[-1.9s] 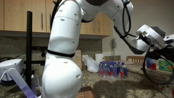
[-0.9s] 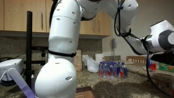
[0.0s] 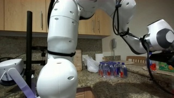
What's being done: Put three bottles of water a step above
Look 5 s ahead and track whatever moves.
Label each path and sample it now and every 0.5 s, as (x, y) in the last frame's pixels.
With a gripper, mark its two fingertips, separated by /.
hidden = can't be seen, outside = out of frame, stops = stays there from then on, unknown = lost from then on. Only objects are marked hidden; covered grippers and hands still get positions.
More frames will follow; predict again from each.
clear water bottle with blue cap: (173, 88) (173, 88) (173, 88) (173, 88) (173, 88) (173, 88) (173, 86) (171, 77) (166, 68) (162, 65) (159, 64)
gripper: outside outside/(170, 70) outside outside/(173, 74) outside outside outside outside/(168, 63) (164, 54)/(159, 55) (164, 52)/(158, 53) (160, 52)/(155, 51)

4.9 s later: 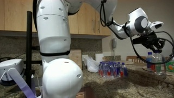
clear water bottle with blue cap: (159, 65) (157, 59) (161, 60) (163, 63) (162, 65) stops
gripper: (160, 52)/(155, 52) (160, 49)/(155, 49) (164, 49)/(159, 49) (165, 53)/(161, 53) (166, 52)/(159, 52) (170, 49)/(157, 49) (170, 48)/(158, 49) (166, 47)/(154, 48) (154, 46)/(143, 49) (139, 52)/(129, 53) (140, 52)/(130, 54)

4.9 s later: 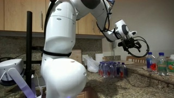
water bottle with red flower label: (123, 71) (123, 71) (123, 71) (123, 71) (123, 71) (123, 71) (123, 71) (123, 71) (123, 68) (124, 63) (128, 59)
gripper: (139, 52)/(130, 53) (138, 55)/(129, 56) (127, 55)/(119, 57) (125, 56)/(118, 57) (128, 60)/(121, 61) (128, 63)/(120, 64) (125, 65)/(121, 65) (124, 65)/(121, 65) (124, 64)/(121, 64) (123, 56)/(120, 57) (127, 51)/(124, 51)

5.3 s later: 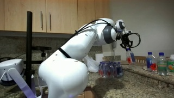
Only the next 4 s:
water bottle with red flower label: (130, 57) (135, 60) (136, 62) (137, 62) stops
gripper: (130, 50)/(127, 51) (135, 53)/(132, 54) (137, 55)/(134, 55) (137, 55)/(134, 56) (139, 56)/(133, 56) (140, 54)/(132, 54) (140, 50)/(132, 51) (136, 52)/(129, 53) (136, 51)/(129, 52)

